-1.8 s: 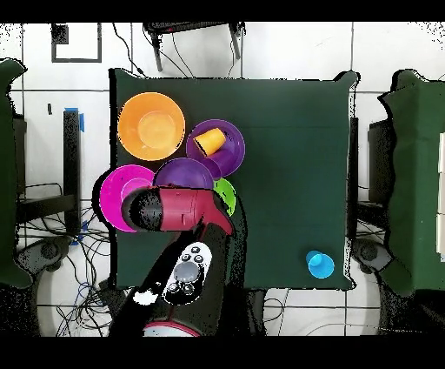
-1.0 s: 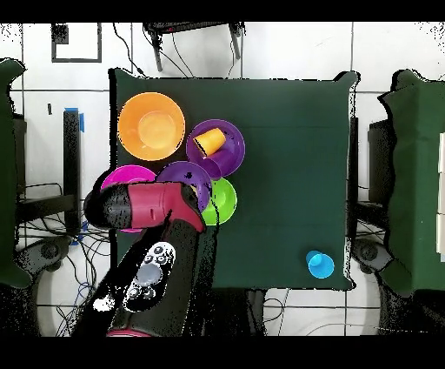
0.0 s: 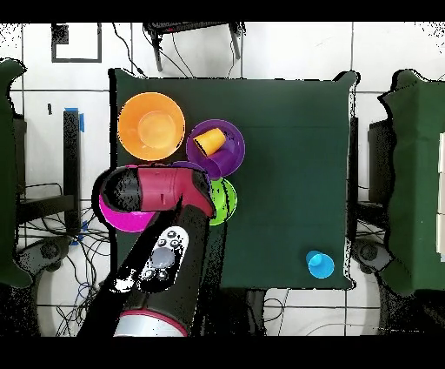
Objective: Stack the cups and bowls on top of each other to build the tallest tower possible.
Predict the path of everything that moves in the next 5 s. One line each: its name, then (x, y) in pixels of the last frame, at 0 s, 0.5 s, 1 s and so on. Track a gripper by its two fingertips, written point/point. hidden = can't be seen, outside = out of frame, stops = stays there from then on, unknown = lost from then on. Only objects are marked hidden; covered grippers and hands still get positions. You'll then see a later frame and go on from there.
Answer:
yellow plastic cup: hidden hidden (221, 172) (212, 169) (207, 163) (204, 169) (198, 173) (193, 176) (190, 176) (189, 176) (190, 183)
robot gripper: (184, 175)/(184, 196) (207, 168)/(207, 190) (215, 164)/(214, 185) (207, 161)/(205, 182) (201, 155)/(199, 177) (200, 159)/(196, 181) (195, 163)/(191, 185) (190, 166)/(185, 187) (187, 166)/(183, 188) (186, 166)/(182, 188) (188, 174)/(183, 195)

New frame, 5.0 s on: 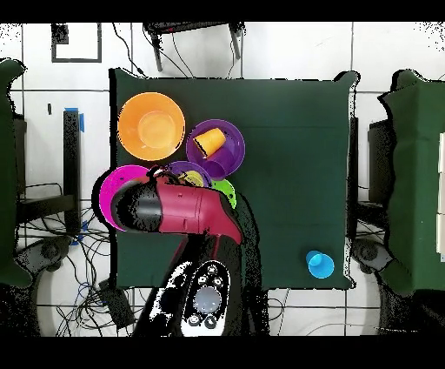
yellow plastic cup: (191, 183) (190, 186) (190, 187) (190, 188) (192, 190) (196, 193) (204, 198) (206, 197) (199, 187) (196, 183) (196, 181)
robot gripper: (188, 173)/(183, 195) (188, 176)/(182, 198) (188, 177)/(182, 199) (189, 178)/(183, 200) (191, 180)/(184, 201) (194, 184)/(188, 204) (202, 189)/(196, 210) (203, 187)/(198, 208) (195, 178)/(191, 199) (193, 174)/(189, 195) (193, 172)/(188, 193)

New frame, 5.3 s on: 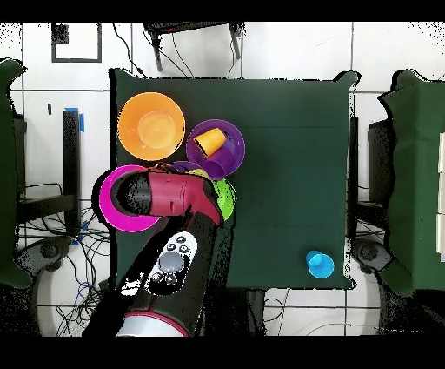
yellow plastic cup: (197, 181) (198, 180) (199, 180) (198, 179) hidden hidden hidden hidden (183, 168) (181, 165) (176, 157)
robot gripper: (193, 172)/(189, 193) (194, 171)/(190, 192) (194, 171)/(190, 192) (193, 169)/(188, 190) (188, 166)/(183, 187) (188, 165)/(182, 186) (187, 165)/(182, 186) (184, 163)/(178, 183) (183, 159)/(176, 180) (185, 157)/(175, 178) (188, 157)/(175, 178)

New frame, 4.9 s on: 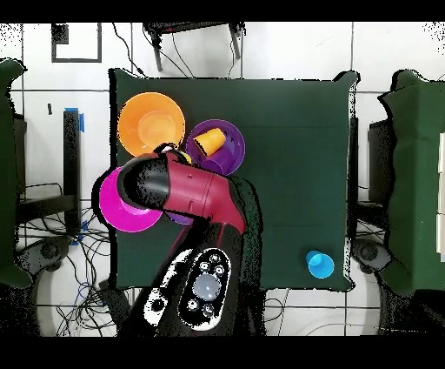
yellow plastic cup: (179, 162) (149, 115) (152, 131) stops
robot gripper: (187, 156)/(174, 176) (199, 167)/(181, 192) (188, 171)/(174, 198) (230, 154)/(216, 183) (294, 135)/(289, 168) (348, 131)/(352, 166) (355, 130)/(362, 166) (380, 136)/(389, 171) (408, 144)/(421, 177) (398, 138)/(412, 170) (396, 134)/(410, 166)

